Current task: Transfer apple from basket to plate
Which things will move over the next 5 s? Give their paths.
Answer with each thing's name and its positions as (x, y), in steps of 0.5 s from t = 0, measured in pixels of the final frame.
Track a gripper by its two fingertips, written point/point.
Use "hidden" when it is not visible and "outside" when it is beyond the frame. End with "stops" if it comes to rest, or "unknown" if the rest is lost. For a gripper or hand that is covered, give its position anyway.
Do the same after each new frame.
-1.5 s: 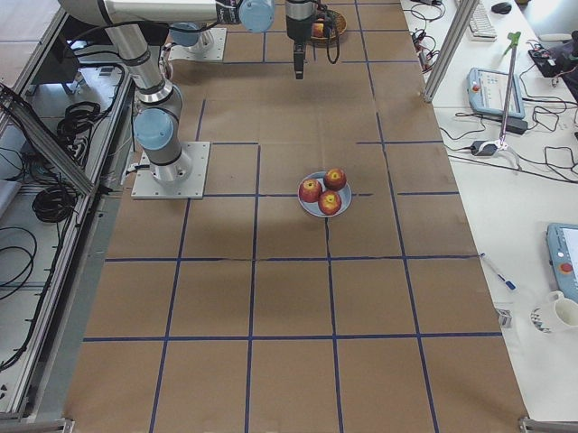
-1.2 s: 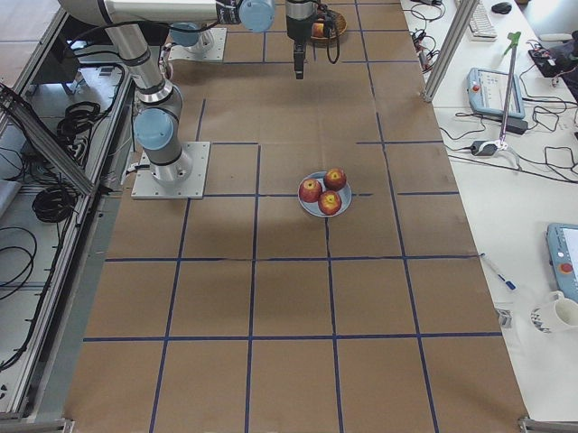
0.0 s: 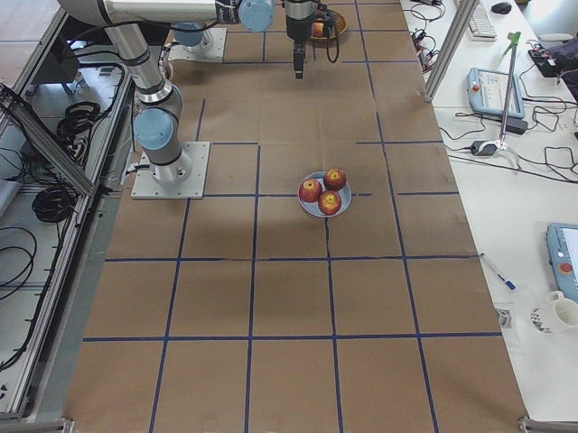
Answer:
red-yellow apple: (317, 30) (317, 30) (317, 30) (317, 30) (318, 29) (319, 28) (321, 27) (319, 51) (318, 72) (318, 81) (318, 90)
right gripper: outside (318, 13)/(317, 6) (318, 23)/(317, 16) (318, 34)/(317, 27) (319, 33)/(318, 26) (321, 33)/(319, 25) (322, 32)/(321, 24) (321, 56)/(320, 48) (321, 77)/(319, 69) (320, 86)/(318, 78) (320, 96)/(318, 87)

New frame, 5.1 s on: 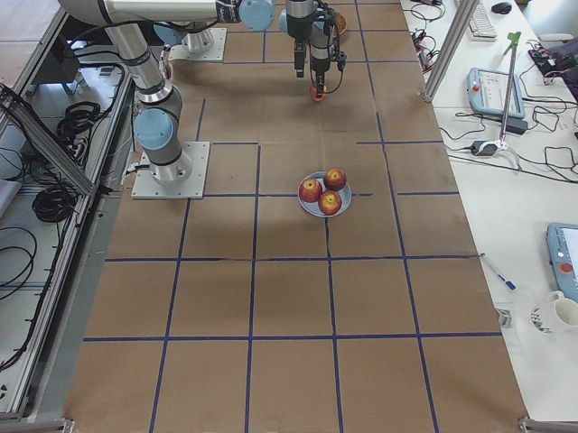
red-yellow apple: (318, 92) (318, 92) (318, 92) (318, 92) (318, 92) (318, 92) (318, 92) (321, 90) (328, 84) (330, 109) (330, 145)
left gripper: (300, 78)/(299, 69) (304, 78)/(303, 69) (308, 78)/(307, 69) (312, 79)/(311, 71) (316, 85)/(315, 77) (320, 92)/(319, 83) (321, 97)/(320, 88) (322, 97)/(321, 88) (329, 92)/(328, 82) (333, 117)/(330, 107) (335, 155)/(330, 144)

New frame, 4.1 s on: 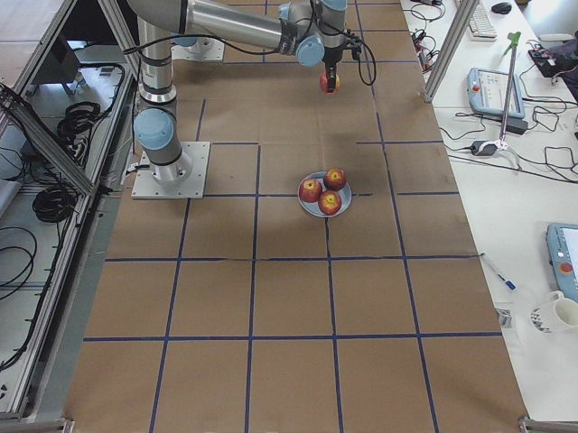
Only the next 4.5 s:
red-yellow apple: (330, 82) (330, 119) (330, 155) (331, 175) stops
left gripper: (331, 90)/(330, 80) (334, 128)/(330, 117) (336, 165)/(330, 154) (337, 185)/(330, 173) (337, 188)/(329, 175) (336, 189)/(327, 174) (330, 150)/(323, 133) (323, 111)/(319, 92) (315, 94)/(314, 79) (307, 82)/(308, 71)

